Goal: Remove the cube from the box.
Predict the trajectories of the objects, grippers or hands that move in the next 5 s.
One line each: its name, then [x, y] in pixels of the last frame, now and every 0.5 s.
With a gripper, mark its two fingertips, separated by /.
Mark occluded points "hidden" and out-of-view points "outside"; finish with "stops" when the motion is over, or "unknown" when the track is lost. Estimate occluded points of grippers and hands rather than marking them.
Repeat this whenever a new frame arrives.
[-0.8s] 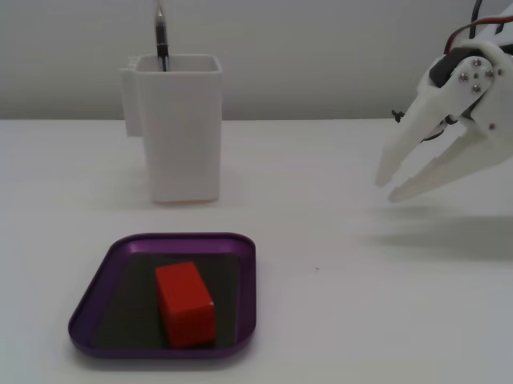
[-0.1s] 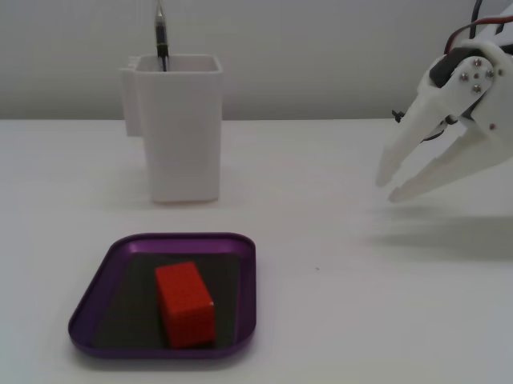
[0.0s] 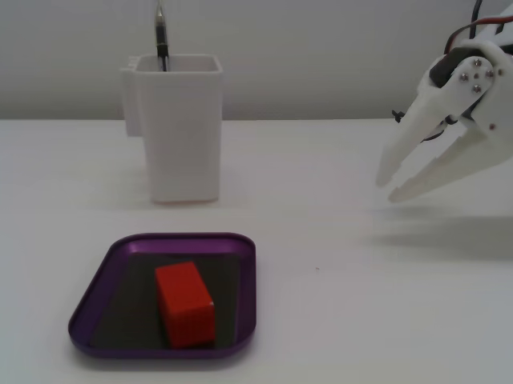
red block: [185, 305] [185, 305] [185, 305] [185, 305] [185, 305] [185, 299] [182, 207] [180, 115] [265, 70] [320, 180] [337, 234]
white robot gripper: [380, 185]/[390, 199] [372, 152]/[382, 166] [333, 140]/[376, 161] [251, 167]/[321, 186] [151, 246]/[232, 252] [128, 298]/[211, 293] [133, 214]/[213, 205] [138, 130]/[215, 116] [232, 70]/[290, 67] [291, 176]/[340, 172] [307, 200]/[356, 204]

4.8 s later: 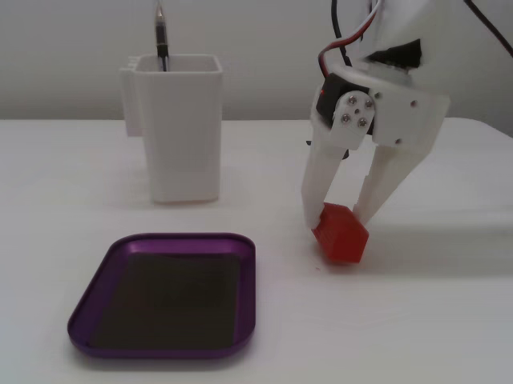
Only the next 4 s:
red block: [340, 233] [332, 237] [326, 240] stops
white robot gripper: [313, 226]/[358, 224] [298, 159]/[353, 175] [293, 111]/[354, 141] [321, 135]/[375, 171] [350, 160]/[396, 200] [386, 190]/[413, 212] [403, 202]/[416, 214] stops

